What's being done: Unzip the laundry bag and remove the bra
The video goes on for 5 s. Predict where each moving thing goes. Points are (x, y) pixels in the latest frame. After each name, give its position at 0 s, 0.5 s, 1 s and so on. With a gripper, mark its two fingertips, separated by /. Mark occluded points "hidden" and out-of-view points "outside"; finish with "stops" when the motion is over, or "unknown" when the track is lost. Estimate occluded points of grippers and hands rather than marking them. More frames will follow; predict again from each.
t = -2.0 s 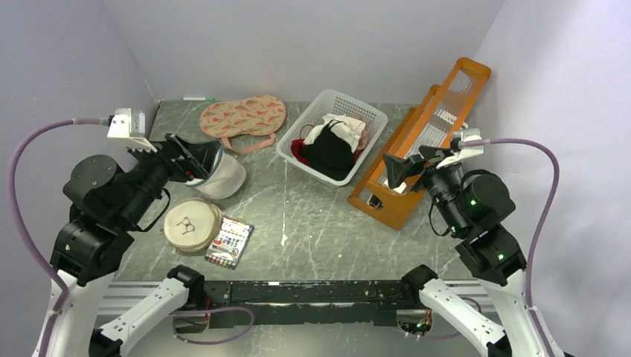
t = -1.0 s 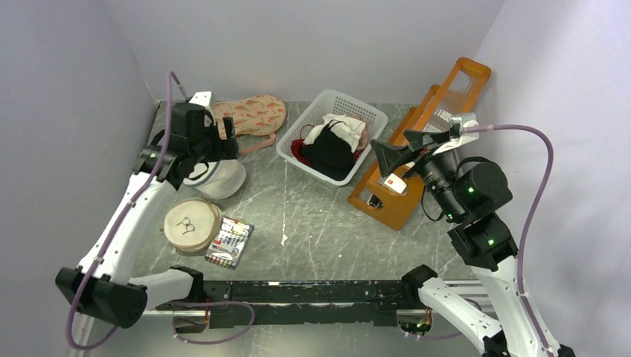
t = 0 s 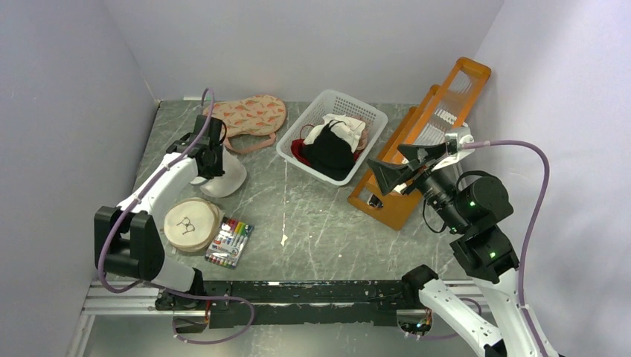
white mesh laundry bag: (218, 173) (219, 171) (215, 170) (245, 195) (247, 198) (244, 196) (244, 196) (244, 196) (245, 198) (265, 205) (279, 206)
robot's left gripper: (210, 174)/(217, 174) (221, 163)/(221, 163) (203, 167)/(203, 167) (265, 188)/(290, 188) (232, 171)/(260, 170) (206, 162)/(236, 161) (197, 166)/(228, 165) (212, 177)/(241, 180) (225, 181)/(252, 185) (260, 203)/(281, 208) (274, 209)/(295, 224)
robot's right gripper: (369, 157)/(397, 144) (364, 157)/(392, 145) (356, 156)/(382, 144) (351, 157)/(377, 146) (333, 161)/(356, 149) (273, 201)/(293, 182) (252, 217)/(278, 211) (244, 215)/(263, 218) (257, 211)/(258, 212) (281, 213)/(281, 213) (303, 211)/(304, 211)

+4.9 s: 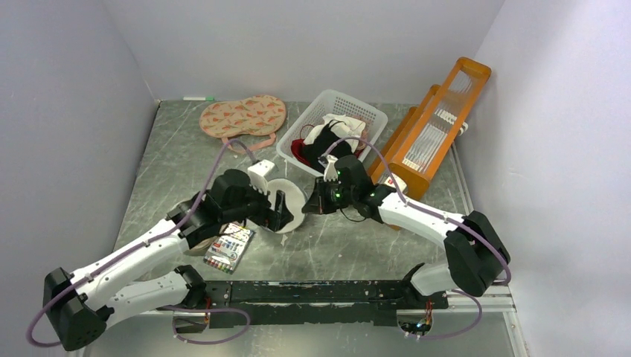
white mesh laundry bag: (279, 206) (280, 205) (283, 204) (285, 201) (290, 200) stops
robot's left gripper: (272, 205)/(293, 217) (277, 223)/(291, 243) (277, 227)/(278, 228) (277, 215)/(277, 215) (283, 209)/(283, 209) stops
robot's right gripper: (303, 210)/(303, 210) (302, 209)/(303, 209) (303, 209)/(304, 209) (299, 200)/(310, 194) (289, 209)/(302, 198) (291, 218)/(302, 208) (288, 209)/(299, 201) (294, 204)/(302, 199) (296, 205)/(301, 201) stops

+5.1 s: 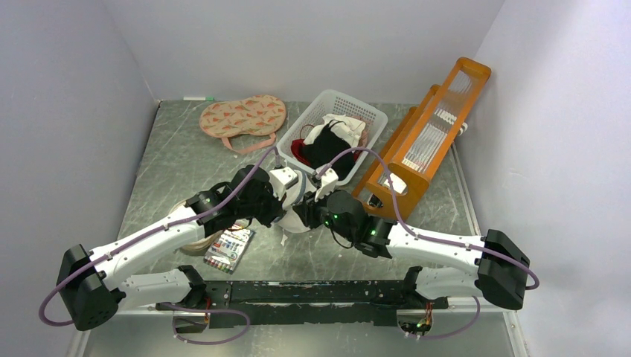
white mesh laundry bag: (294, 201) (294, 201) (294, 201) (295, 199) (295, 204) (290, 209) (287, 212) (288, 214) (290, 216) (290, 215) (286, 218)
robot's left gripper: (283, 212)/(283, 212) (283, 212)/(283, 212) (283, 212)/(283, 212) (281, 207)/(281, 207) (279, 204)/(289, 215) (279, 201)/(293, 216) (279, 201)/(289, 211) (285, 207)/(285, 207) (284, 205)/(284, 205) (279, 203)/(288, 211) (276, 201)/(290, 215)
robot's right gripper: (294, 206)/(299, 203) (292, 205)/(295, 204) (295, 203)/(296, 203) (307, 186)/(308, 186) (309, 188)/(310, 188) (297, 196)/(297, 195) (293, 205)/(294, 205) (295, 205)/(295, 205) (312, 190)/(312, 190) (302, 195)/(302, 195) (290, 207)/(290, 206)

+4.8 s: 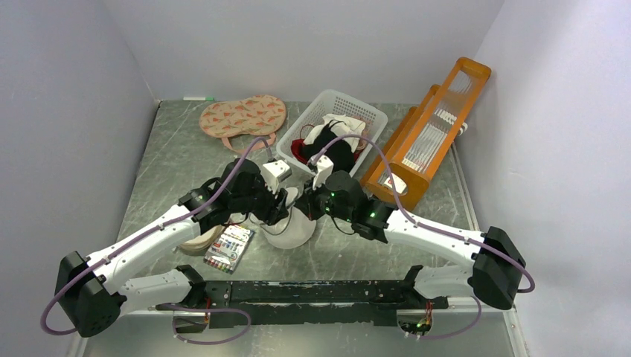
white mesh laundry bag: (288, 218) (282, 219) (282, 221) (283, 222) (283, 223) (283, 220) (282, 220) (276, 226) (279, 226) (285, 226) (288, 227)
robot's left gripper: (277, 203)/(288, 214) (278, 203)/(285, 210) (281, 205)/(281, 205) (278, 199)/(278, 199) (278, 199)/(278, 199) (272, 193)/(282, 203) (270, 193)/(286, 208) (276, 199)/(282, 205) (276, 198)/(276, 198) (274, 198)/(274, 198) (269, 191)/(274, 196)
robot's right gripper: (294, 203)/(294, 203) (288, 206)/(289, 206) (289, 203)/(290, 203) (300, 188)/(300, 188) (296, 192)/(296, 192) (296, 189)/(296, 189) (293, 192)/(293, 192) (287, 200)/(287, 199) (288, 195)/(289, 195) (292, 188)/(293, 187) (293, 191)/(294, 190)

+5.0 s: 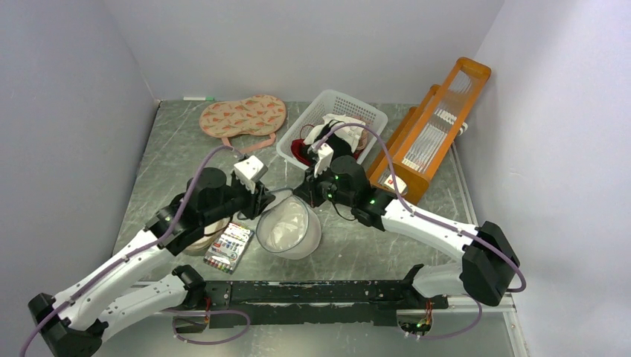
white mesh laundry bag: (288, 227) (288, 228) (288, 229) (286, 228) (287, 230) (288, 229) (286, 224) (284, 223) (280, 219) (279, 221) (269, 227)
robot's left gripper: (268, 190)/(275, 196) (262, 187)/(281, 204) (266, 191)/(284, 208) (273, 197)/(273, 198) (275, 203)/(275, 203) (274, 204)/(274, 204) (267, 193)/(267, 193) (262, 189)/(262, 189) (254, 184)/(254, 184) (250, 184)/(251, 184) (221, 182)/(248, 186)
robot's right gripper: (294, 191)/(294, 190) (293, 193)/(294, 193) (292, 195)/(292, 195) (291, 196)/(291, 196) (285, 195)/(285, 195) (277, 198)/(278, 197) (293, 196)/(307, 187) (296, 226)/(316, 212) (308, 226)/(320, 220) (316, 221)/(316, 220) (319, 223)/(319, 222)

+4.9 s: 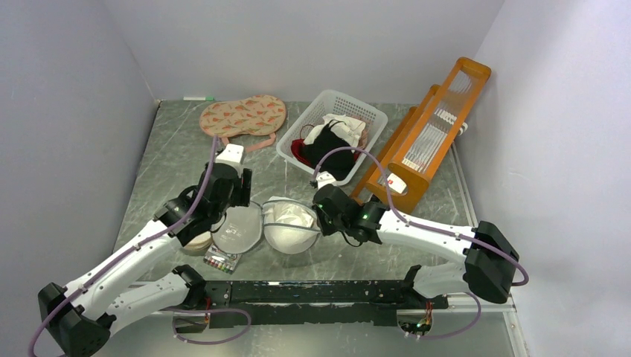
white mesh laundry bag: (269, 227) (268, 228) (268, 228) (274, 224) (280, 220) stops
white bra: (290, 221) (291, 222) (291, 222) (292, 222) (293, 223) (293, 223) (294, 222) (294, 219) (294, 215) (295, 202) (302, 178)
robot's left gripper: (226, 182)/(248, 186) (242, 181)/(266, 192) (266, 206)/(283, 217) (274, 207)/(274, 207) stops
robot's right gripper: (319, 223)/(319, 222) (319, 222)/(320, 222) (313, 219)/(320, 216) (306, 216)/(322, 207) (298, 217)/(306, 212) (310, 226)/(319, 222) (304, 224)/(307, 223) (298, 212)/(298, 212) (291, 189)/(292, 188) (300, 173)/(301, 173) (312, 153)/(313, 152)

